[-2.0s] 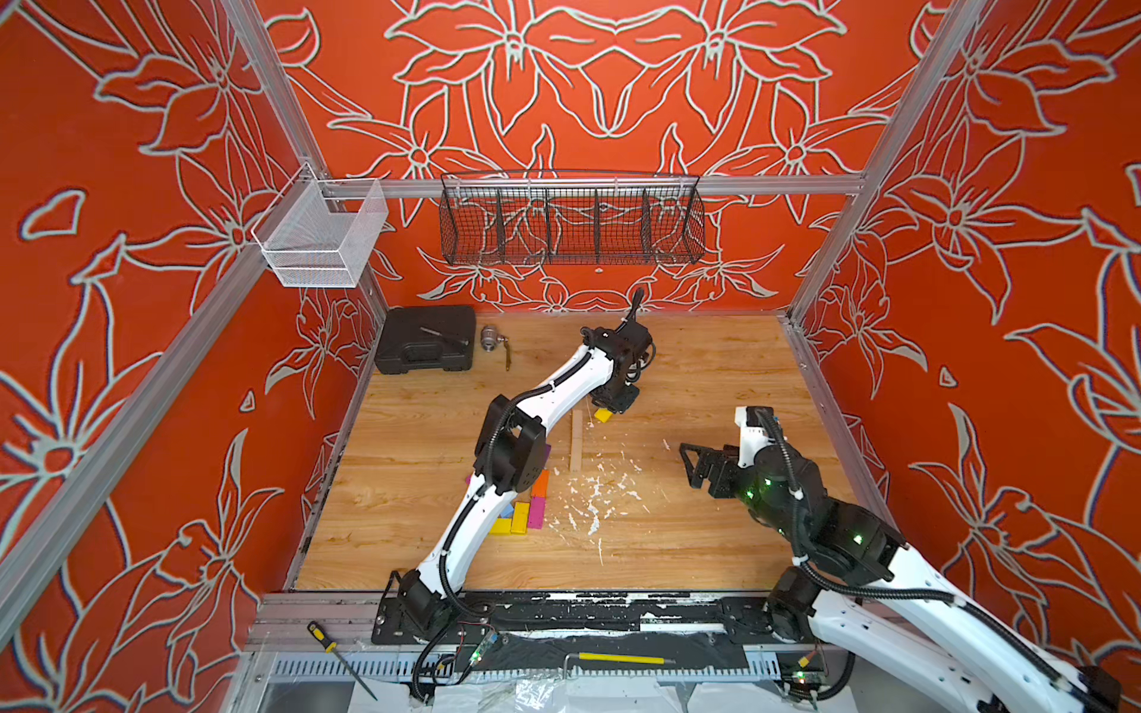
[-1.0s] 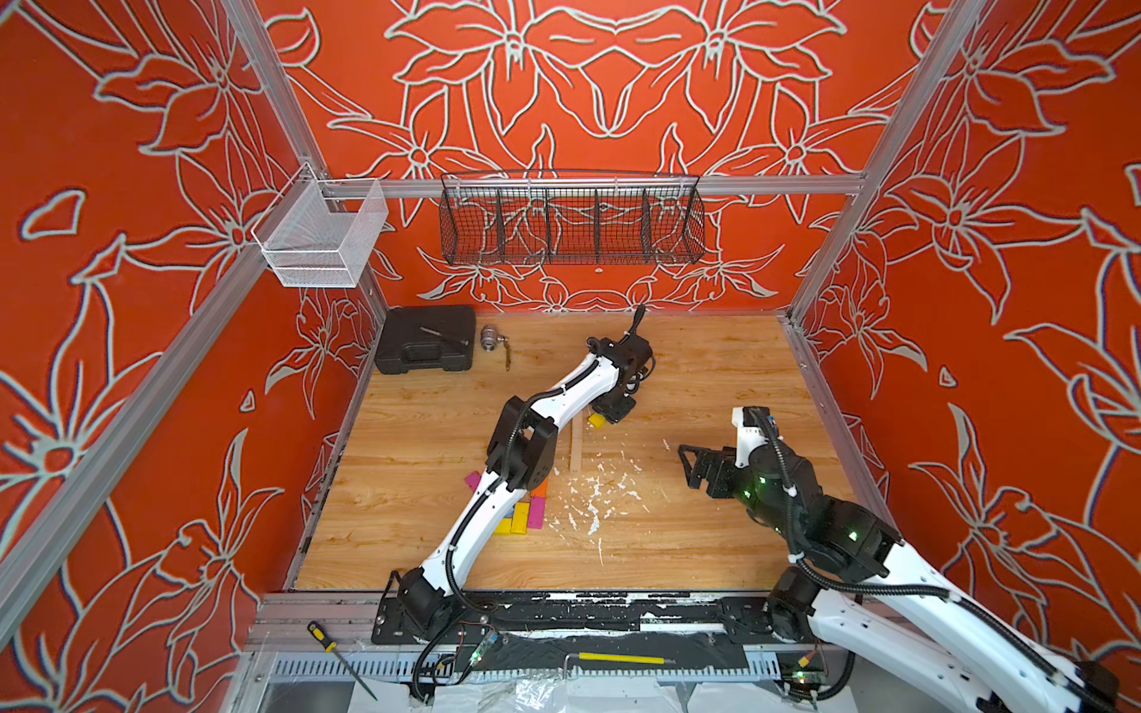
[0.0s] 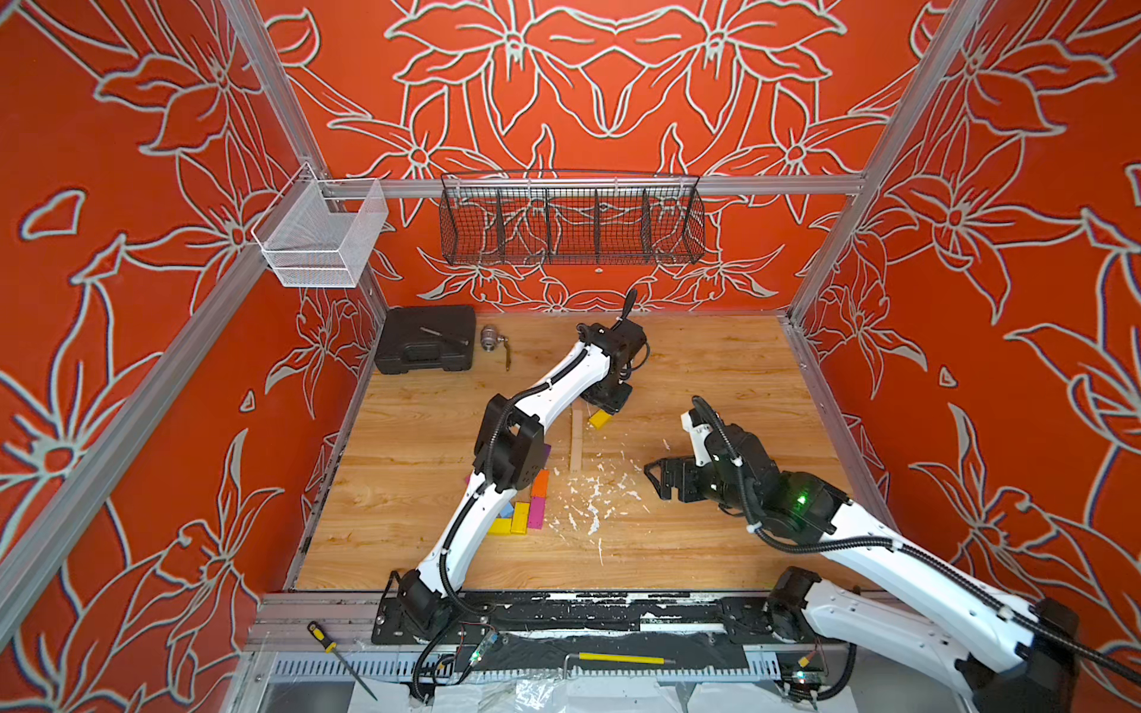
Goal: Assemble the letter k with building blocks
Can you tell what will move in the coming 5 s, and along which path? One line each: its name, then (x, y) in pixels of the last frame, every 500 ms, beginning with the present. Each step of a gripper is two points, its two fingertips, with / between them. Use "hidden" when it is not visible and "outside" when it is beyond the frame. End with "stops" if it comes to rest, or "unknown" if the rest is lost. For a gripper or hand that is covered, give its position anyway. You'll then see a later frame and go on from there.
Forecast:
left gripper: (590, 403)/(611, 414) (589, 406)/(610, 418) (588, 409)/(608, 422) (588, 410)/(608, 421) (588, 410)/(608, 421) (585, 408)/(603, 419) (585, 408)/(603, 417) (585, 408)/(603, 417) (585, 408)/(603, 417) (581, 407)/(600, 418) (557, 413)/(567, 425)
right gripper: (645, 467)/(663, 497) (643, 466)/(661, 496) (642, 465)/(660, 496) (642, 465)/(660, 496) (642, 465)/(659, 494) (640, 463)/(658, 494) (640, 463)/(658, 494) (640, 463)/(658, 494) (640, 463)/(658, 494) (639, 463)/(656, 493) (619, 461)/(634, 488)

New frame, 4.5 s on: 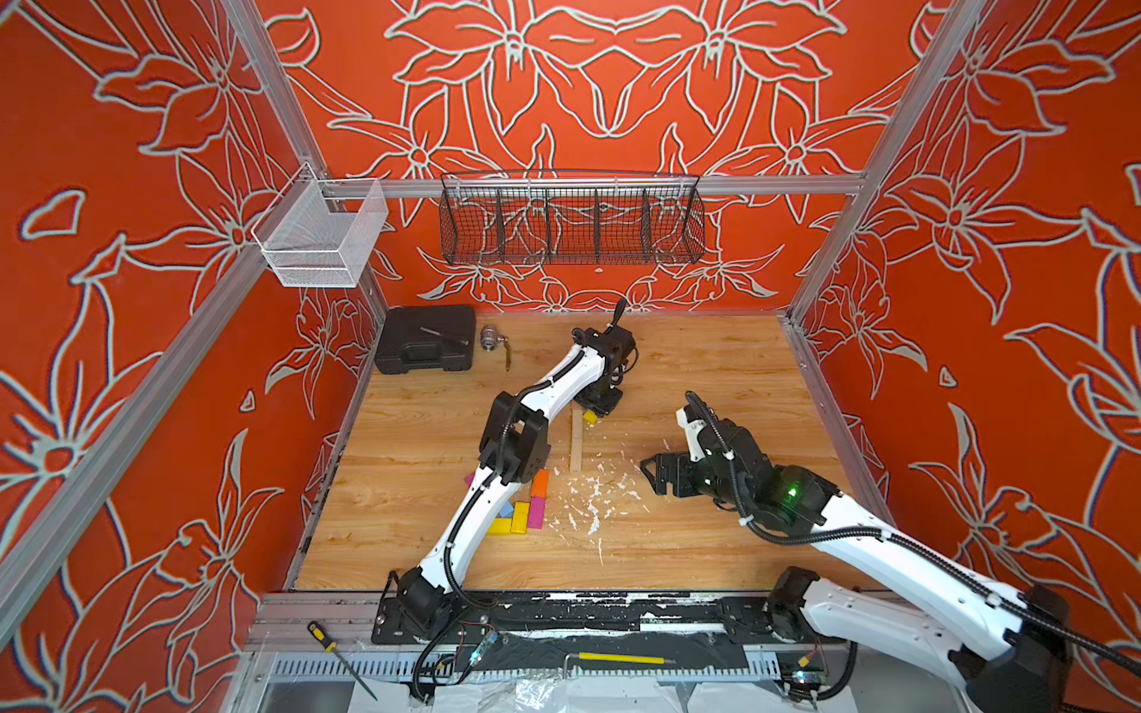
left gripper: (583, 406)/(603, 417) (558, 412)/(569, 425) (534, 418)/(536, 432) (515, 421)/(514, 436) (500, 422)/(499, 438) (484, 422)/(484, 440) stops
right gripper: (640, 463)/(658, 494) (621, 461)/(636, 489) (601, 459)/(613, 483) (576, 471)/(588, 493) (547, 492)/(560, 514) (517, 513)/(531, 534) (519, 515)/(533, 535) (529, 512)/(542, 530) (536, 510)/(549, 527) stops

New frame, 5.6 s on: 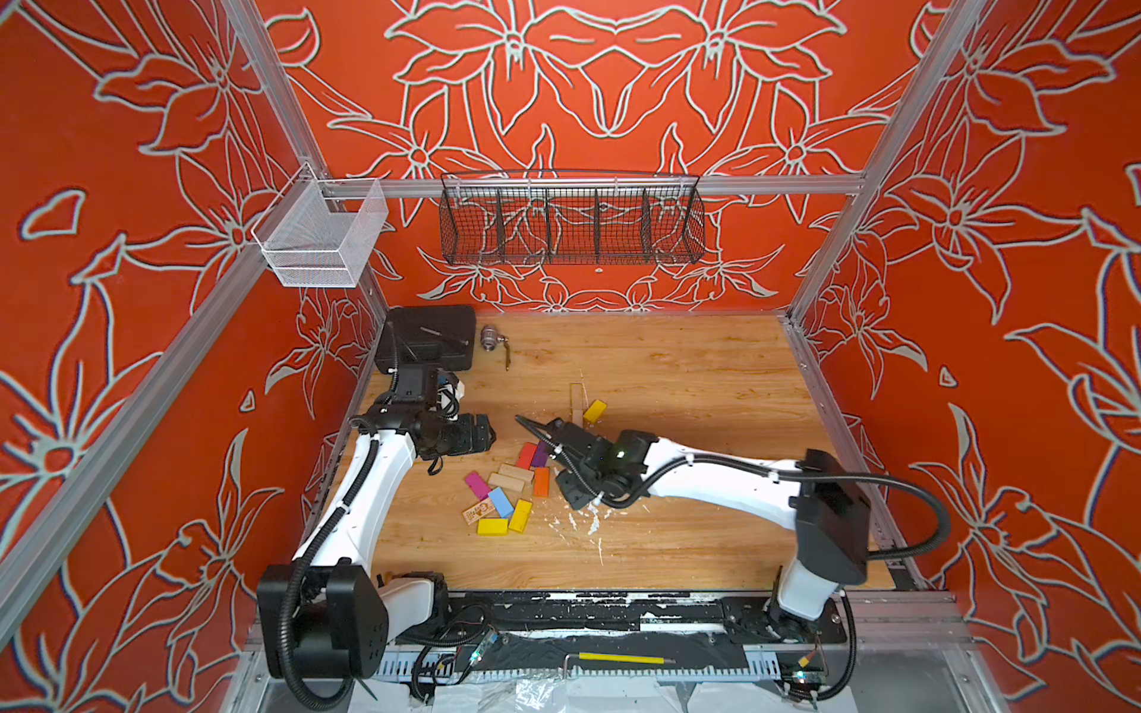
left gripper: (490, 428)/(490, 446) (507, 444)/(502, 464) (523, 461)/(513, 483) (539, 476)/(523, 499) (551, 483)/(527, 507) (553, 493)/(523, 518) stops
right gripper: (560, 487)/(576, 508) (572, 470)/(589, 489) (584, 454)/(601, 470) (593, 439)/(611, 454) stops

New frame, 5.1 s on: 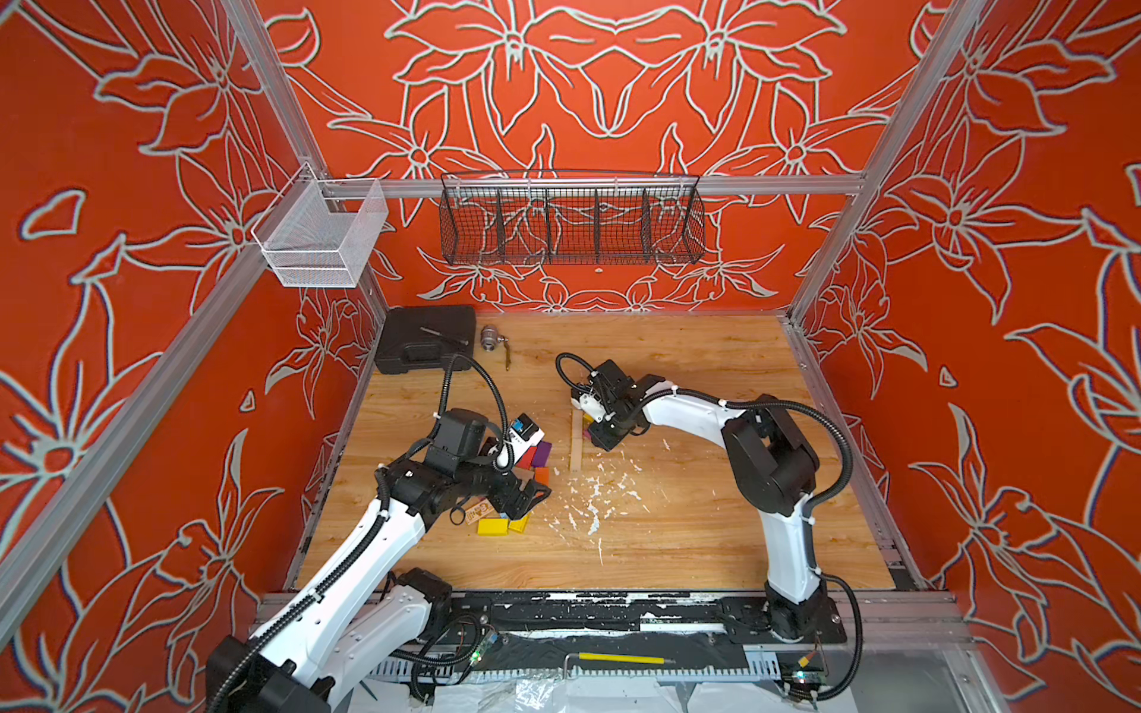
magenta block: hidden hidden (478, 485) (478, 485) (478, 485) (478, 487) (481, 487) (479, 482) (487, 458) (509, 405) (513, 398)
left gripper: (549, 490)/(519, 517) (546, 487)/(517, 513) (526, 453)/(519, 476) (524, 449)/(490, 455) (515, 478)/(476, 479) (490, 480)/(448, 503) (490, 475)/(452, 496) (490, 472)/(455, 488) (499, 450)/(467, 460) (520, 399)/(492, 404) (526, 393)/(499, 395)
right gripper: (590, 437)/(608, 451) (592, 437)/(610, 451) (619, 410)/(638, 440) (638, 442)/(670, 476) (629, 456)/(661, 485) (624, 457)/(658, 484) (626, 458)/(660, 486) (627, 457)/(661, 485) (621, 455)/(655, 483) (606, 453)/(638, 479) (600, 454)/(632, 479)

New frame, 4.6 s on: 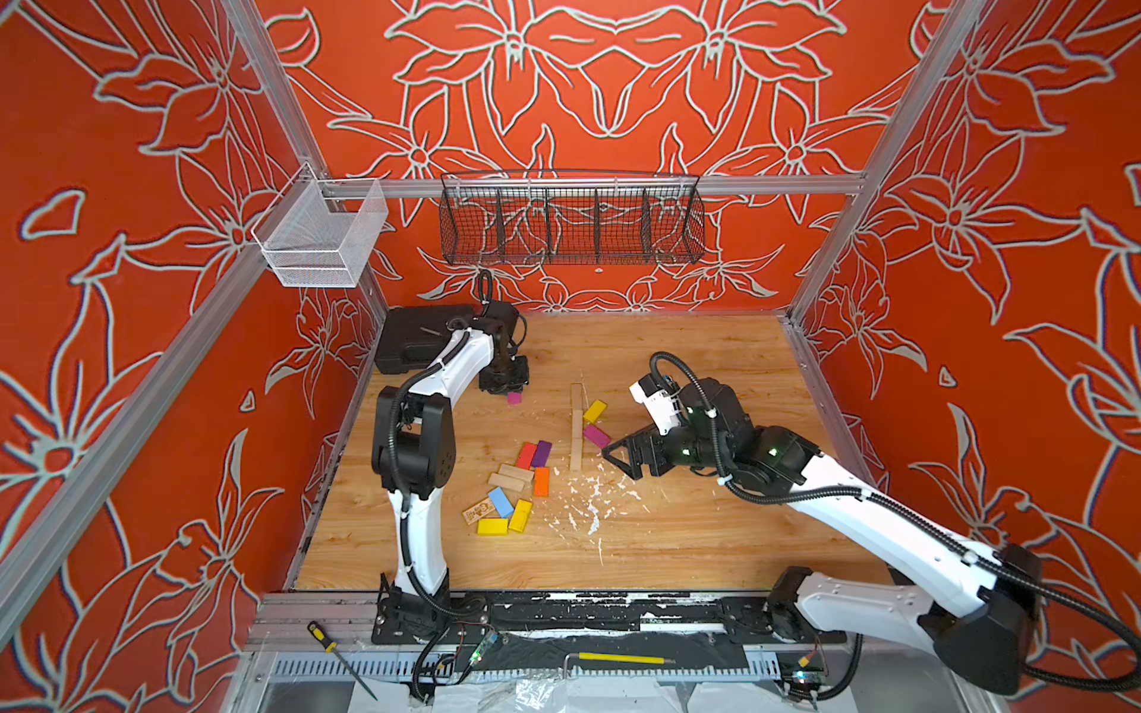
left gripper: (524, 389)/(497, 392) (526, 394)/(499, 396) (524, 396)/(497, 397) (524, 396)/(497, 397) (521, 389)/(492, 393) (542, 430)/(507, 434) (558, 445)/(525, 445) stops

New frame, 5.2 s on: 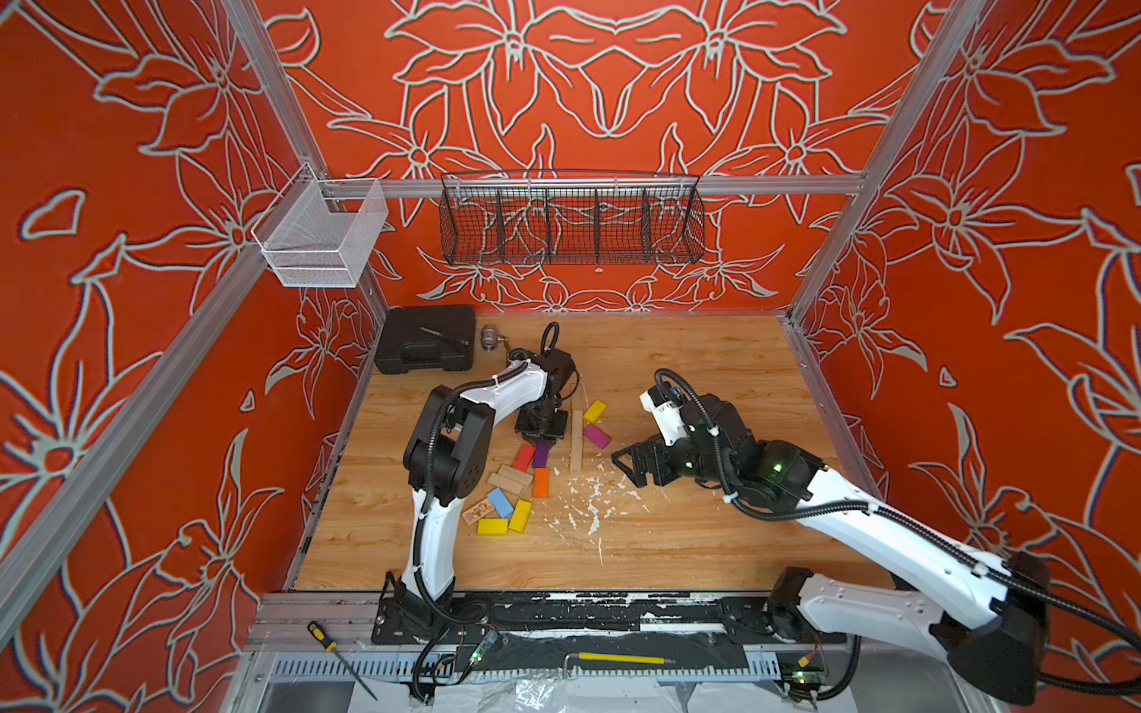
purple block: (540, 455) (530, 433) (512, 427) stops
left gripper: (553, 442)/(531, 440) (543, 420)/(521, 419) (524, 415)/(503, 414) (522, 417)/(499, 417) (520, 420)/(492, 422) (521, 425)/(490, 429) (523, 429)/(493, 432) (524, 428)/(496, 431) (524, 425)/(497, 427) stops
right gripper: (611, 458)/(638, 485) (611, 456)/(640, 485) (611, 456)/(640, 485) (611, 456)/(640, 485) (610, 456)/(638, 484) (592, 462)/(617, 488) (582, 464)/(607, 488) (581, 463)/(606, 486) (580, 460)/(605, 483) (576, 458)/(600, 481) (573, 455)/(596, 478)

